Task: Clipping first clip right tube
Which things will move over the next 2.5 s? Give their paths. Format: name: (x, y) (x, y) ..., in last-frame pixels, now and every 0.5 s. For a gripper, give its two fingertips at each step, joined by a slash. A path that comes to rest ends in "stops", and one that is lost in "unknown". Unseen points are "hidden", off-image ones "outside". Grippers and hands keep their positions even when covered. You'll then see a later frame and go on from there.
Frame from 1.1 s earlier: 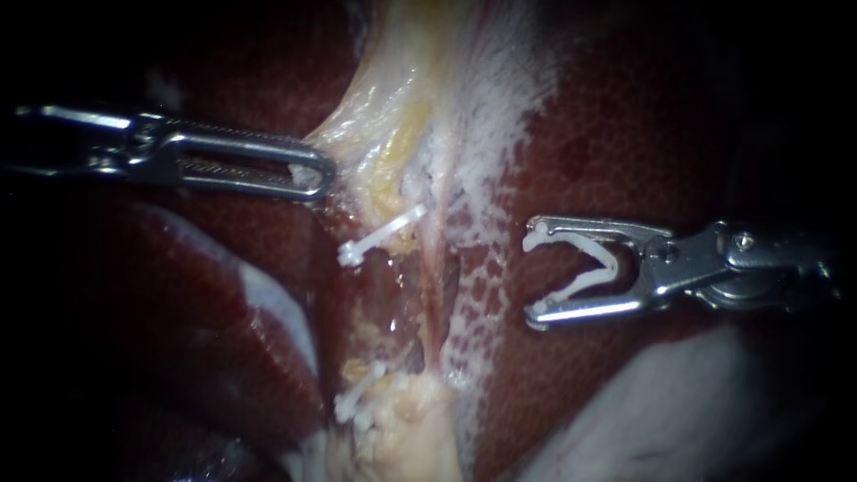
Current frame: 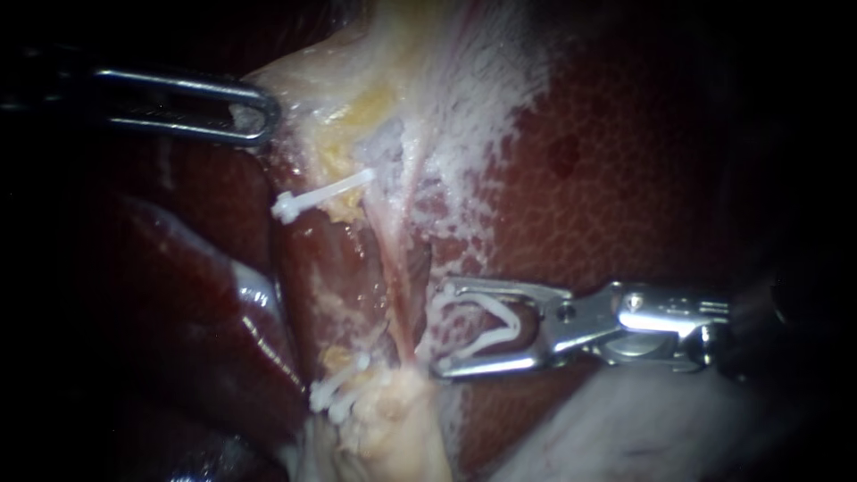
white V-shaped surgical clip: (478, 327) (443, 343) (413, 363) (404, 387) (402, 383) (402, 374)
right gripper: (439, 284)/(434, 371) (409, 302)/(397, 387) (383, 324)/(366, 407) (373, 353)/(359, 428) (368, 356)/(353, 405) (366, 357)/(356, 390)

